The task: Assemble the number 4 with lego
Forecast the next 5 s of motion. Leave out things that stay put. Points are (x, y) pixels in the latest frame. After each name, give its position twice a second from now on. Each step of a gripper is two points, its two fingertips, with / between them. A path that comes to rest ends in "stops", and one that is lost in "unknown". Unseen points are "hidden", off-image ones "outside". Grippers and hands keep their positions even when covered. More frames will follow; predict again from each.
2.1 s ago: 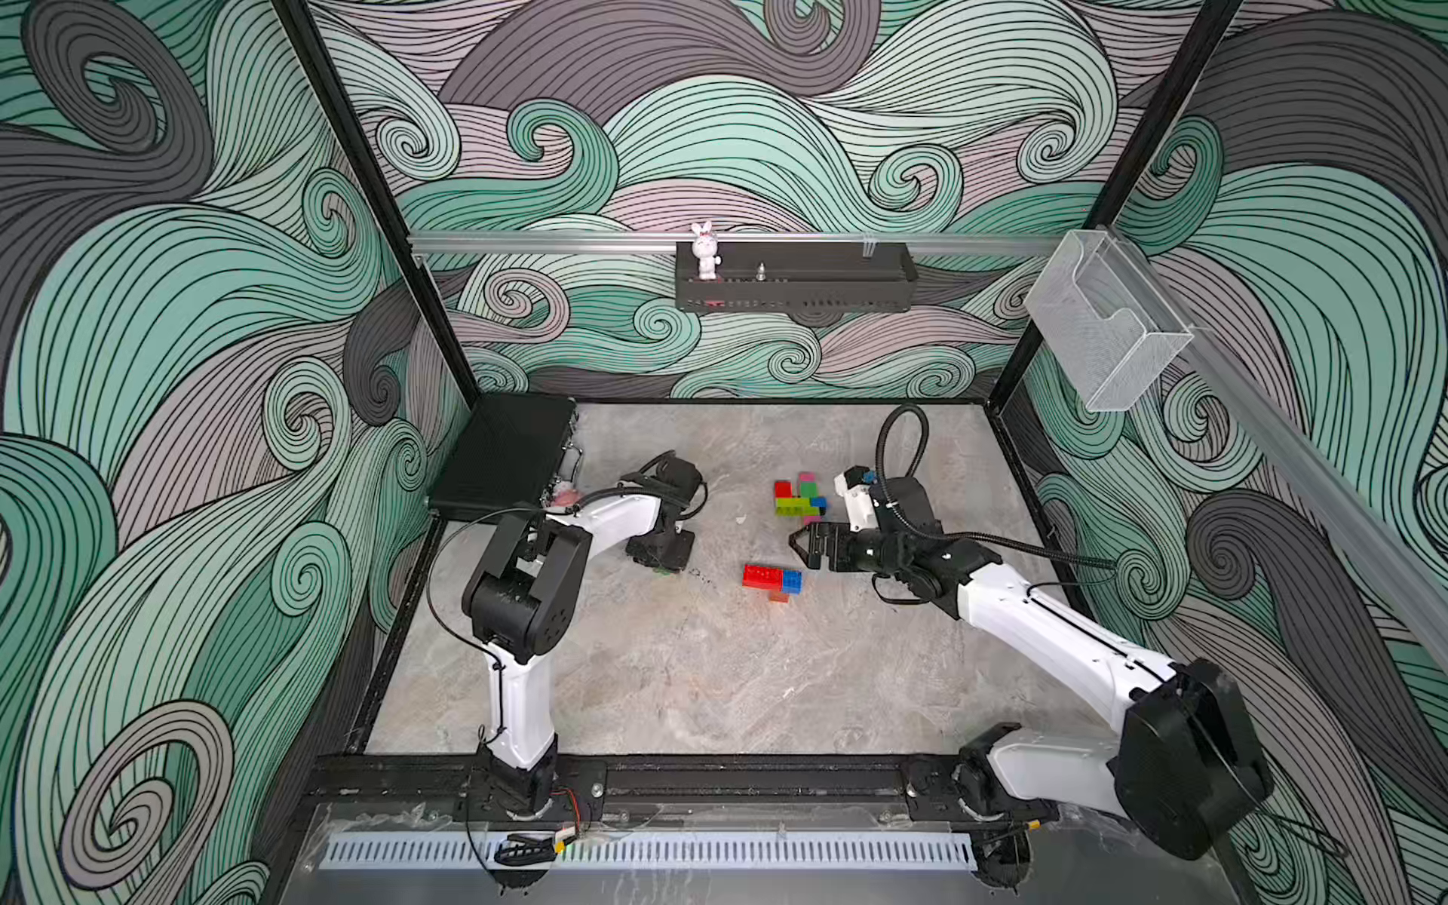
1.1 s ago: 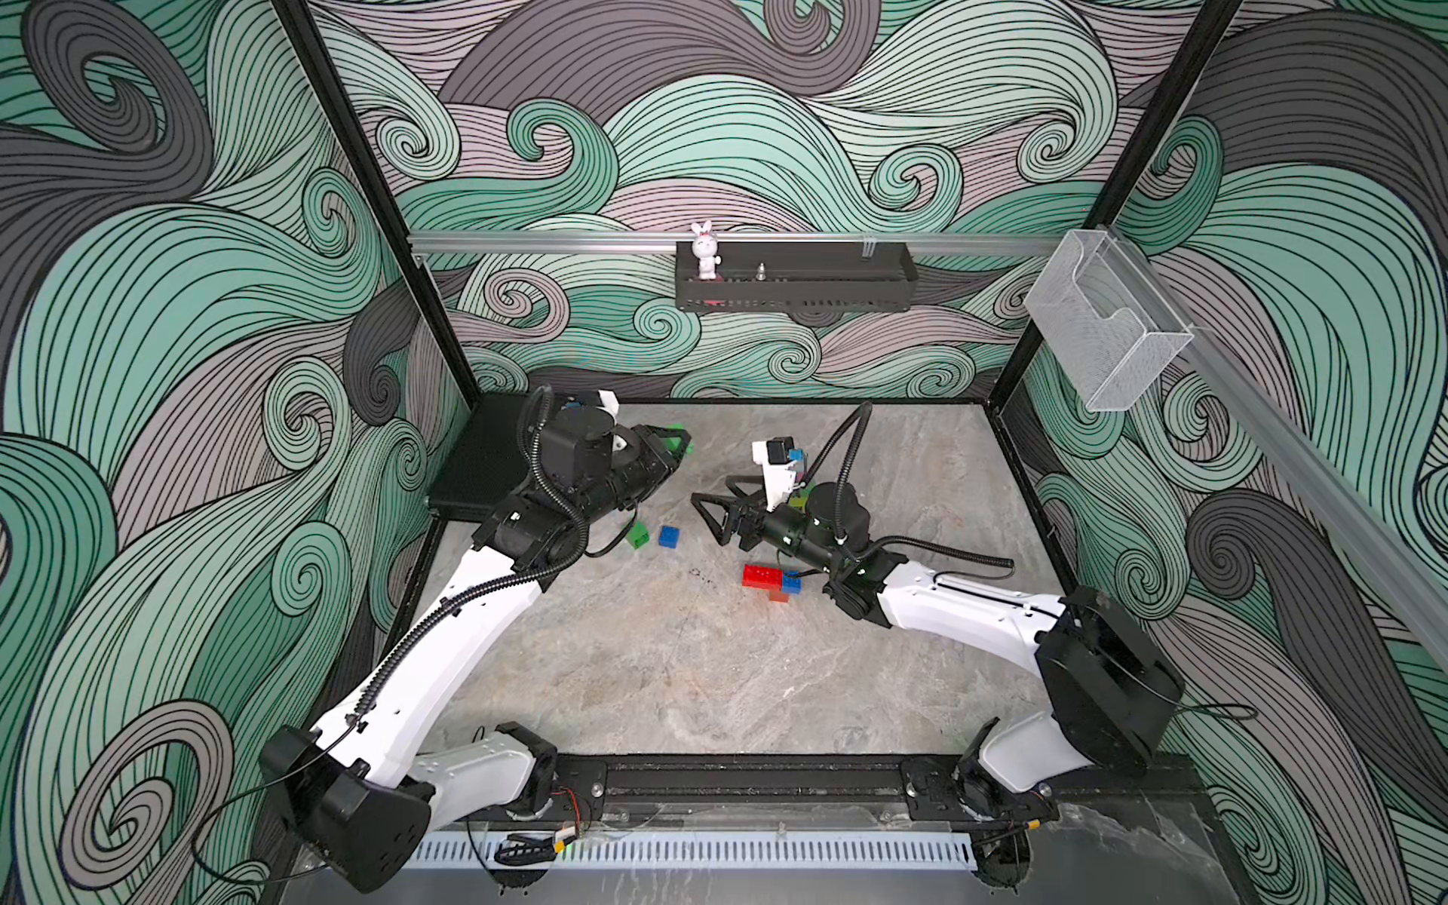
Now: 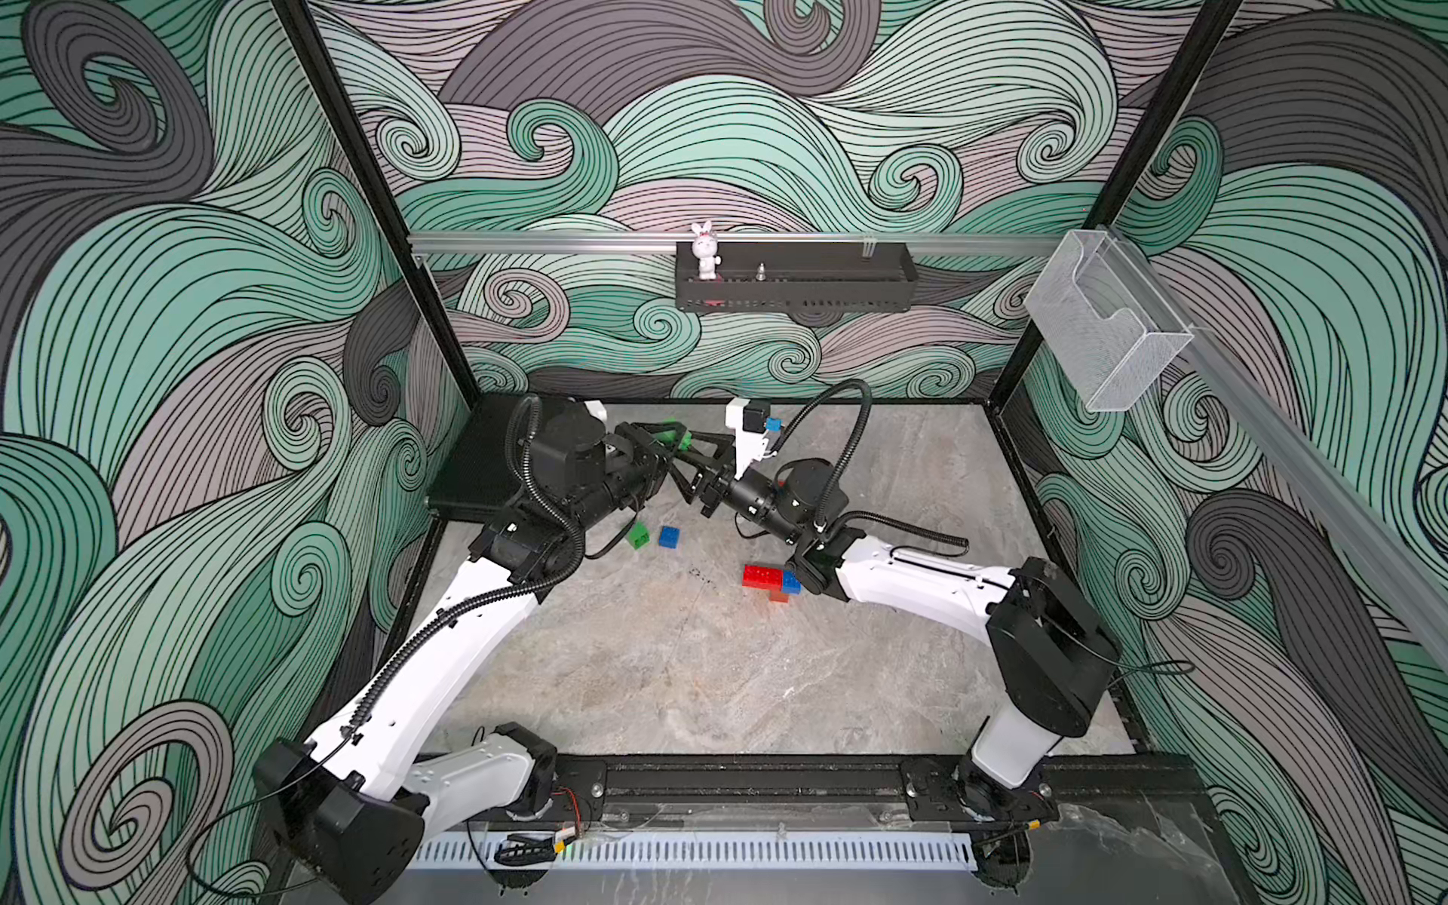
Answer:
green lego brick: (672, 437) (724, 462) (819, 566) (806, 568) (793, 570) stops
robot's left gripper: (678, 446)/(684, 430) (646, 470)/(681, 431) (668, 533)/(719, 520) (679, 561)/(729, 547) (668, 572)/(716, 552) (663, 577)/(710, 555) stops
robot's right gripper: (659, 448)/(674, 434) (721, 470)/(734, 462) (812, 574)/(823, 561) (782, 580)/(784, 563) stops

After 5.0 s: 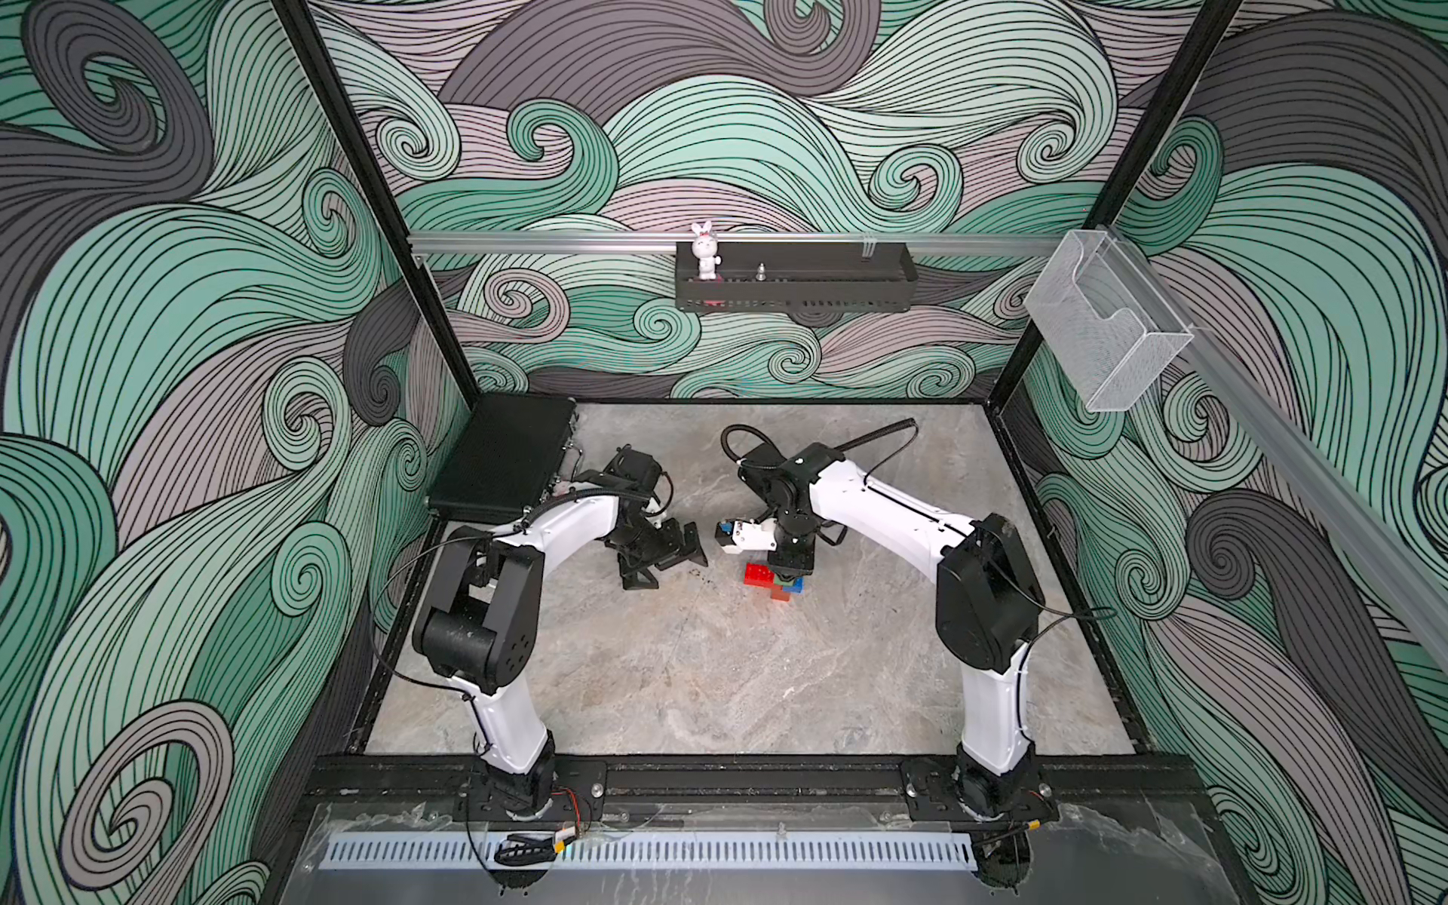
red, blue and orange lego assembly: (774, 581) (771, 624) stops
green lego brick: (785, 572) (783, 613) hidden hidden (783, 613) stops
robot's left gripper: (658, 585)/(706, 563) (628, 567)/(673, 540) (630, 567)/(675, 541) (634, 567)/(679, 541) (657, 543)/(692, 540) (656, 539)/(678, 539) (703, 561)/(725, 567) (709, 572)/(745, 575) (580, 560)/(636, 542) stops
robot's right gripper: (786, 581)/(787, 564) (787, 620)/(783, 602) (786, 624)/(780, 599) (785, 633)/(773, 575) (792, 512)/(842, 482) (808, 510)/(860, 495) (791, 534)/(841, 524) (783, 548)/(827, 541) (716, 569)/(751, 552) (714, 562)/(734, 550) (714, 564)/(733, 553)

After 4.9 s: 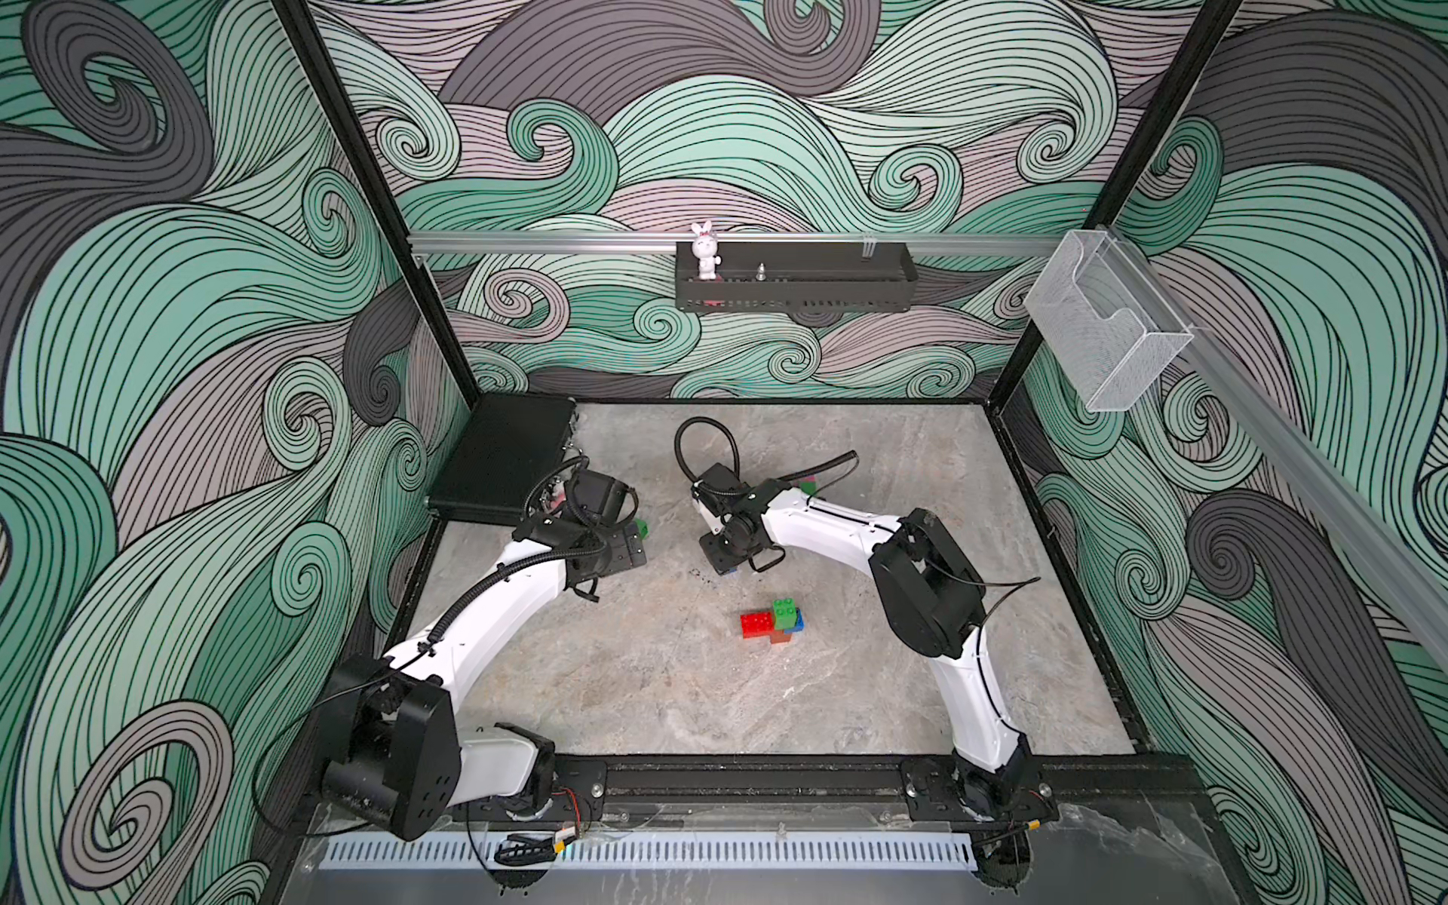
red, blue and orange lego assembly: (771, 624) (771, 624) (771, 624) (771, 624) (771, 624) (771, 624) (772, 624) (773, 624) (774, 624) (769, 597) (767, 587)
green lego brick: (783, 613) (783, 613) (783, 613) (783, 613) (783, 613) (783, 613) (783, 613) (784, 614) (785, 615) (781, 588) (778, 580)
robot's left gripper: (574, 567)/(631, 550) (576, 569)/(632, 552) (637, 584)/(692, 578) (680, 590)/(733, 592) (679, 593)/(732, 595) (679, 592)/(732, 595) (679, 592)/(732, 595) (678, 592)/(731, 595) (675, 591)/(728, 595) (660, 568)/(714, 569) (655, 566)/(709, 566)
robot's right gripper: (712, 561)/(732, 550) (718, 563)/(732, 555) (766, 536)/(784, 529) (791, 598)/(810, 594) (779, 608)/(798, 603) (774, 604)/(792, 599) (773, 603)/(792, 598) (776, 604)/(795, 599) (778, 606)/(796, 601) (774, 577)/(793, 574) (768, 564)/(788, 561)

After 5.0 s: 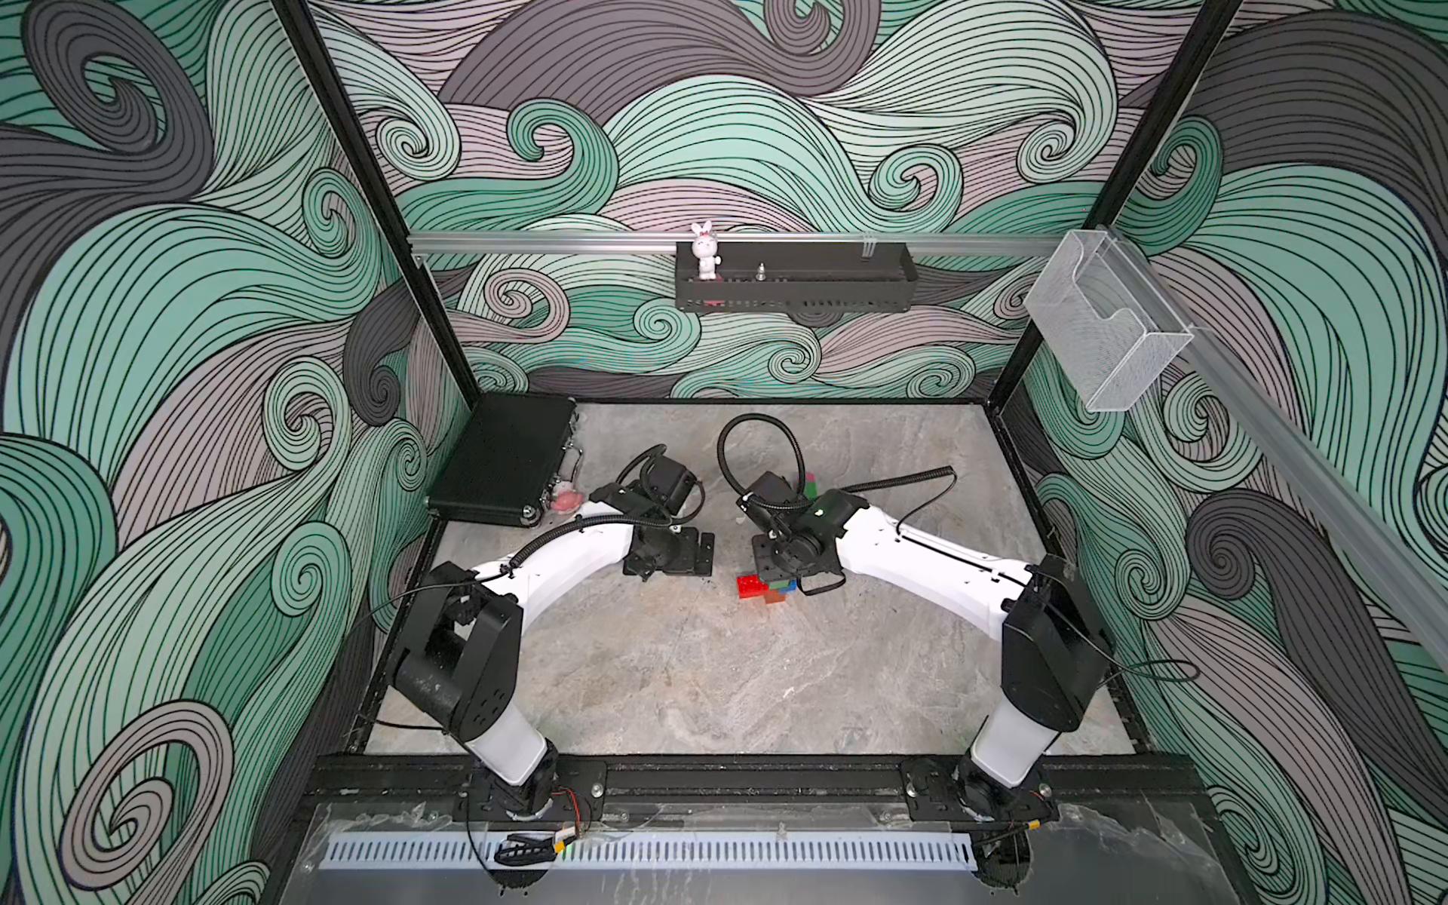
green lego brick: hidden hidden hidden (636, 532) (636, 532) hidden hidden (722, 523) (738, 532) (744, 532) hidden
robot's left gripper: (655, 566)/(709, 566) (652, 564)/(706, 564) (641, 562)/(696, 560) (598, 529)/(643, 505) (617, 543)/(650, 517) (622, 545)/(643, 529) (634, 540)/(648, 532) (704, 496)/(719, 506) (740, 522)/(750, 540) (741, 525)/(751, 544) (602, 502)/(665, 511)
robot's right gripper: (767, 564)/(788, 560) (766, 573)/(790, 568) (755, 566)/(794, 559) (773, 531)/(832, 523) (790, 530)/(849, 517) (788, 531)/(848, 517) (791, 532)/(848, 521) (766, 508)/(802, 501) (743, 542)/(767, 538) (729, 536)/(742, 535) (711, 553)/(727, 547)

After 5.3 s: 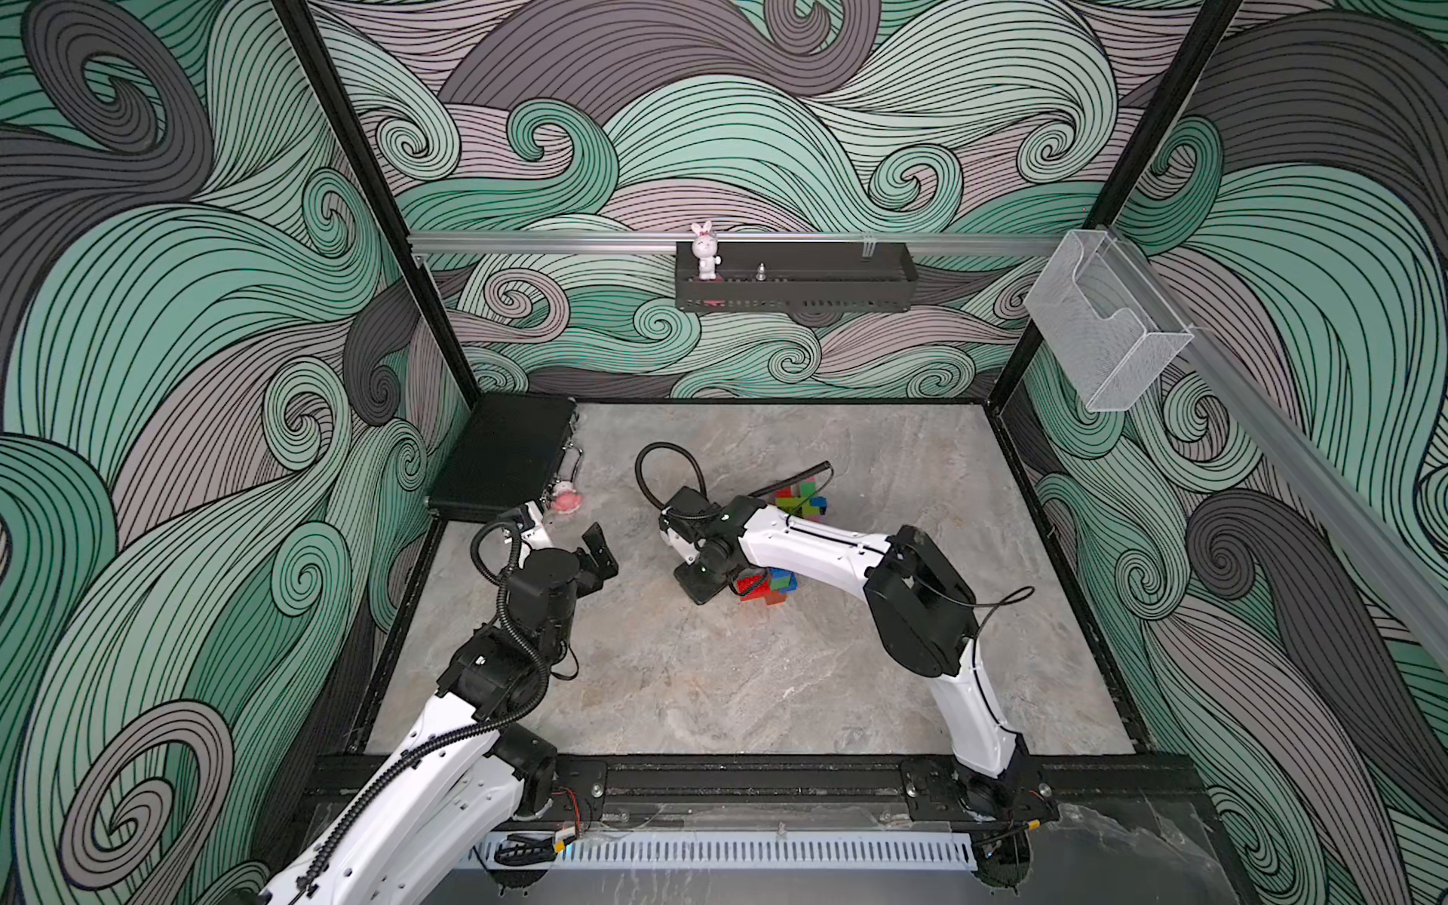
robot's left gripper: (541, 550)/(599, 527) (577, 576)/(633, 559) (639, 566)/(686, 575) (679, 568)/(713, 589) (693, 577)/(714, 593) (697, 579)/(714, 592) (704, 578)/(717, 588) (700, 559)/(714, 569) (688, 585)/(702, 594) (684, 585)/(708, 600) (678, 590)/(705, 607)
robot's right gripper: (692, 592)/(706, 582) (686, 595)/(709, 572) (736, 549)/(778, 506) (818, 521)/(876, 508) (821, 516)/(880, 507) (821, 516)/(880, 508) (815, 520)/(873, 510) (769, 571)/(814, 554) (773, 562)/(819, 546) stops

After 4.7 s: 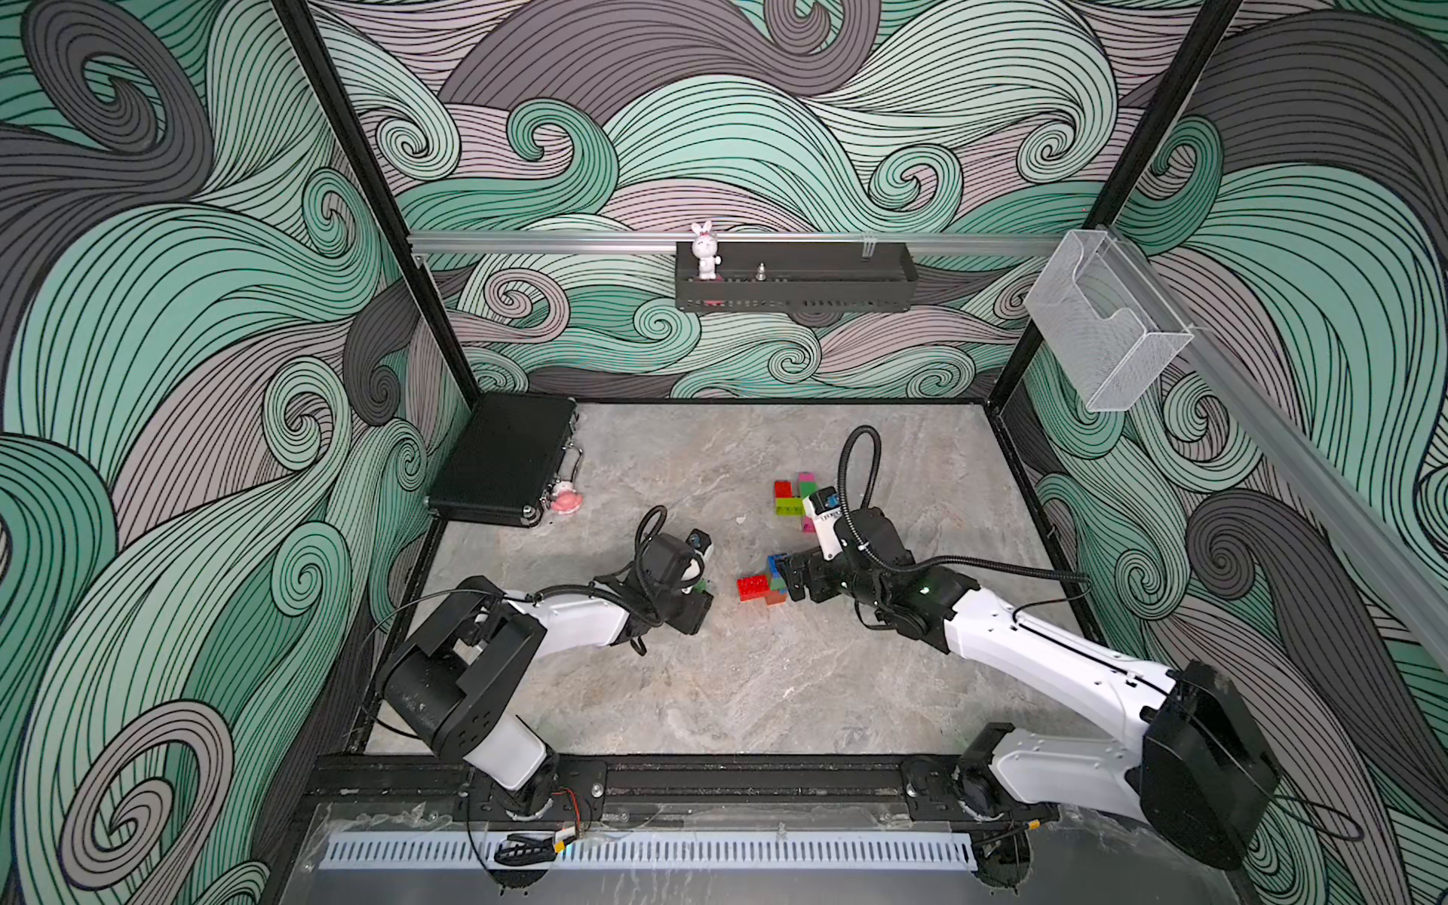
green lego brick: (701, 584) (695, 588) (697, 586) (699, 585) (694, 568) (689, 563) (709, 558) (730, 568) stops
robot's left gripper: (681, 589)/(710, 606) (680, 588)/(704, 604) (690, 579)/(708, 591) (694, 582)/(707, 591) (689, 561)/(704, 568) (681, 561)/(697, 567) (711, 548)/(724, 558) (732, 567)/(743, 580) stops
robot's right gripper: (776, 562)/(823, 544) (779, 560)/(826, 542) (779, 560)/(826, 542) (771, 569)/(815, 549) (770, 579)/(798, 567) (767, 572)/(783, 564) (760, 567)/(775, 558) stops

